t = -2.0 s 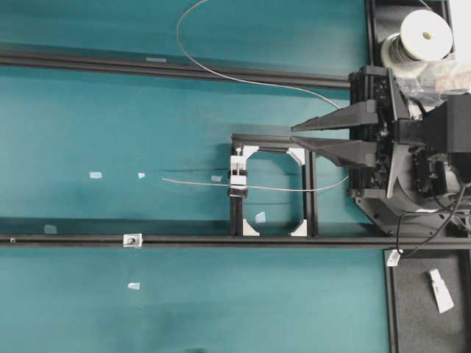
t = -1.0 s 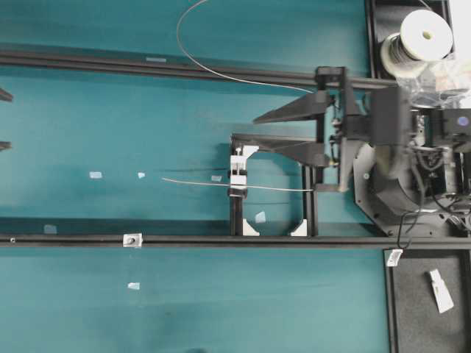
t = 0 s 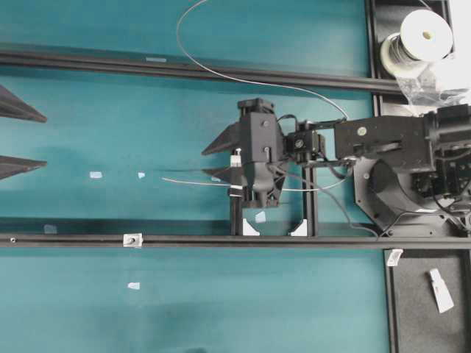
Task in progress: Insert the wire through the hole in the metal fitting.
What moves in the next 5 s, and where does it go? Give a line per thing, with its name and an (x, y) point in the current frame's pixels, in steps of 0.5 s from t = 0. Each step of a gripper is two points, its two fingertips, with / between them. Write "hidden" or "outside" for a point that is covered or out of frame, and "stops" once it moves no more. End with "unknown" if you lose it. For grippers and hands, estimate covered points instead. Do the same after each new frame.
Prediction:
robot's right gripper: (207, 175)/(208, 149) (189, 187)/(191, 162) (184, 191)/(187, 168) (187, 192)/(190, 169) (185, 194)/(188, 171) (188, 192)/(191, 173) (191, 184)/(191, 183) (190, 183)/(190, 182) (187, 175)/(187, 174) (190, 172)/(191, 171) (190, 177)/(190, 176)

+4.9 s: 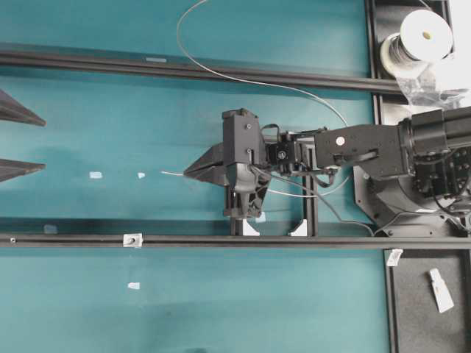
thin gray wire: (346, 123) (349, 135) (350, 149) (351, 158) (351, 160) (350, 161) (350, 161) (350, 164) (348, 168) (346, 173) (345, 175)
robot's left gripper: (47, 122)/(46, 171) (47, 122)/(46, 170) (46, 141)/(41, 190) (37, 165)/(26, 215) (58, 186)/(46, 234) (61, 192)/(48, 240) stops
robot's right gripper: (190, 173)/(190, 172) (198, 197)/(198, 196) (198, 223)/(198, 222) (198, 240)/(198, 240) (196, 242)/(196, 241) (194, 240)/(194, 240) (192, 238)/(192, 238) (191, 240)/(191, 239) (182, 245)/(182, 245) (178, 249)/(178, 248) (174, 250)/(174, 250)

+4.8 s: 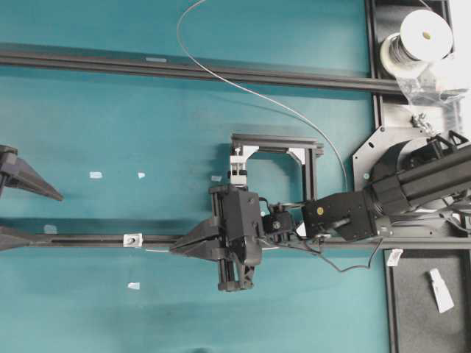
thin gray wire: (345, 174) (344, 175) (343, 175) (343, 175) (342, 175) (339, 177) (335, 180) stops
robot's left gripper: (63, 195)/(49, 243) (62, 195)/(49, 243) (62, 195)/(49, 243) (63, 196)/(50, 243) (63, 196)/(50, 244) (63, 196)/(50, 244) (64, 196)/(51, 244) (73, 198)/(60, 247) (97, 208)/(86, 255) (122, 217)/(112, 263) (130, 219)/(122, 259)
robot's right gripper: (176, 250)/(175, 249) (170, 251)/(170, 250) (171, 248)/(171, 247) (171, 241)/(171, 240) (170, 240)/(170, 239) (163, 239)/(163, 239) (156, 238)/(156, 237) (150, 238)/(150, 237) stops

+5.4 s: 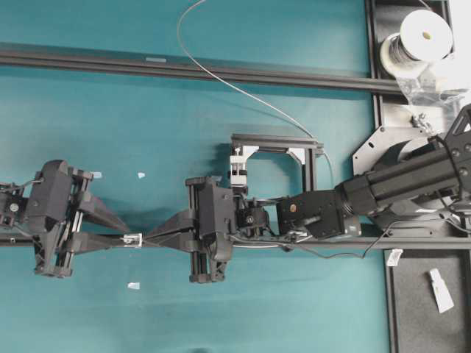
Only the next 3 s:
thin gray wire: (333, 183) (333, 183) (333, 183) (333, 183) (332, 184) (320, 189) (305, 196)
robot's left gripper: (127, 236)/(126, 241) (128, 240)/(128, 240) (128, 241)/(128, 241) (128, 241)/(128, 241) (127, 241)/(127, 241) (111, 238)/(111, 238) (66, 240)/(66, 240)
robot's right gripper: (150, 238)/(150, 237) (150, 238)/(150, 237) (150, 238)/(150, 237) (149, 253)/(150, 224) (148, 261)/(151, 216) stops

